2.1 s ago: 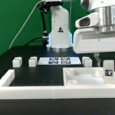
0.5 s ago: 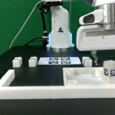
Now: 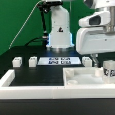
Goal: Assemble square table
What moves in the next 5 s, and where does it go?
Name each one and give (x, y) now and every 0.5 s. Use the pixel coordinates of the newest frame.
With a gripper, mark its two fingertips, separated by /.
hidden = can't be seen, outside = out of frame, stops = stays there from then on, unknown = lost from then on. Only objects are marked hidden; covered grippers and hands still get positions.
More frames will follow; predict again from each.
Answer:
gripper: (101, 67)/outside (104, 67)/outside (106, 67)/outside (105, 66)/(114, 67) (106, 66)/(114, 67) (108, 66)/(114, 68) (102, 65)/outside (102, 66)/outside (102, 67)/outside (105, 68)/outside (107, 67)/outside

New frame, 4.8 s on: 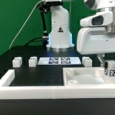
white tagged table leg: (111, 72) (111, 72) (107, 72) (104, 72) stops
white square tabletop: (89, 78) (89, 78) (87, 77) (85, 77) stops
gripper: (107, 67)/outside (106, 67)/outside (104, 67)/(114, 68) (99, 66)/(110, 68) (97, 58)/outside (97, 58)/outside (95, 59)/outside (94, 60)/(112, 59) (92, 60)/(109, 59) (85, 58)/(101, 57) (84, 58)/(100, 57)

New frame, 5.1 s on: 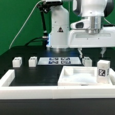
white tagged table leg: (87, 62) (87, 62) (87, 62) (87, 62) (87, 62) (87, 62) (87, 62) (87, 62) (87, 62) (83, 56) (81, 57)
gripper: (84, 58)/(100, 57) (82, 58)/(97, 58) (81, 56)/(95, 55) (80, 57)/(95, 56) (79, 57)/(93, 56) (80, 57)/(95, 57) (80, 61)/(94, 60) (82, 61)/(90, 61) (83, 61)/(89, 61) (78, 55)/(85, 54) (78, 56)/(84, 56)

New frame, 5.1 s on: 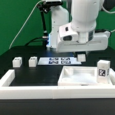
white tagged table leg: (81, 58) (80, 48) (79, 50) (75, 48) (72, 54) (70, 58) (69, 58) (68, 59) (68, 61) (68, 62) (68, 64)
gripper: (77, 57)/(84, 56) (76, 47)/(84, 46) (75, 48)/(82, 47) (71, 46)/(79, 45) (68, 51)/(76, 51) (64, 55)/(73, 55) (65, 55)/(73, 55) (63, 56)/(72, 56) (62, 58)/(71, 58) (61, 58)/(71, 58) (62, 63)/(71, 63)

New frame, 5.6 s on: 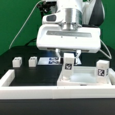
white tagged table leg: (102, 72) (102, 71) (100, 71) (97, 72) (94, 71) (91, 71) (91, 70) (91, 70) stops
white square tabletop: (84, 77) (84, 76) (81, 76) (79, 77) (76, 77) (73, 77) (73, 77) stops
white tagged table leg: (68, 66) (68, 68) (65, 68) (62, 68) (58, 69) (54, 70) (55, 70) (56, 69) stops
gripper: (63, 63)/(72, 64) (63, 65)/(73, 66) (57, 66)/(67, 67) (57, 66)/(66, 67) (49, 67)/(58, 67) (47, 69)/(56, 68) (51, 70)/(60, 69) (46, 71)/(65, 70) (46, 70)/(66, 68) (44, 63)/(65, 62) (48, 65)/(69, 62)

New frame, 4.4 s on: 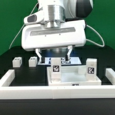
white tagged table leg: (91, 70) (91, 70) (91, 70) (91, 70) (91, 70) (91, 70) (91, 70) (92, 69) (93, 69) (96, 67) (101, 67)
white square tabletop: (73, 76) (73, 76) (73, 76) (73, 76) (73, 76) (73, 76) (73, 76) (73, 76) (74, 76) (76, 76) (80, 76)
white tagged table leg: (56, 69) (56, 69) (56, 69) (56, 69) (56, 69) (56, 69) (56, 69) (56, 69) (57, 69) (62, 69) (69, 69)
gripper: (44, 63)/(65, 61) (47, 65)/(67, 63) (48, 65)/(69, 61) (47, 64)/(68, 62) (47, 65)/(68, 62) (47, 64)/(68, 62) (46, 66)/(67, 64) (51, 65)/(61, 65) (52, 65)/(61, 65) (57, 65)/(66, 65) (66, 66)/(72, 66)

